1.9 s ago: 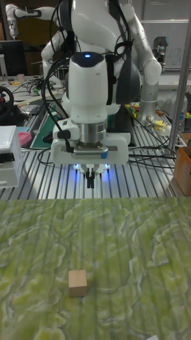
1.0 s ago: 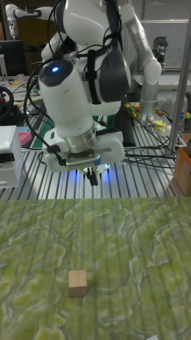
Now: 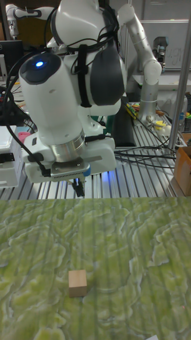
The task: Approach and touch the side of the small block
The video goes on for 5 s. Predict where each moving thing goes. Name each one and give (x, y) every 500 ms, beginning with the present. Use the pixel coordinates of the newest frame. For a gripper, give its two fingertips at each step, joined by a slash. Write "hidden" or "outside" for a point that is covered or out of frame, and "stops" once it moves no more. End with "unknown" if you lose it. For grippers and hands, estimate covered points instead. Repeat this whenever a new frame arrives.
robot gripper: (79, 196)/(83, 196) (69, 199)/(74, 198) (60, 201)/(64, 200) (54, 202)/(58, 202) (53, 203)/(58, 203) (52, 203)/(57, 203) (50, 211)/(55, 212) (46, 231)/(50, 231) (42, 251)/(46, 250) (39, 264)/(44, 264) (40, 270)/(44, 270)

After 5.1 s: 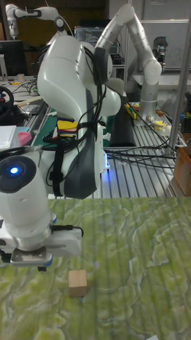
robot gripper: (40, 271)/(44, 271) (40, 272)/(44, 272) (42, 275)/(46, 275) (44, 279)/(48, 279) (46, 282)/(50, 282) (56, 279)/(60, 279) (59, 278)/(63, 278) (61, 278)/(65, 278) (60, 277)/(64, 277) (49, 275)/(53, 276) (40, 272)/(44, 273)

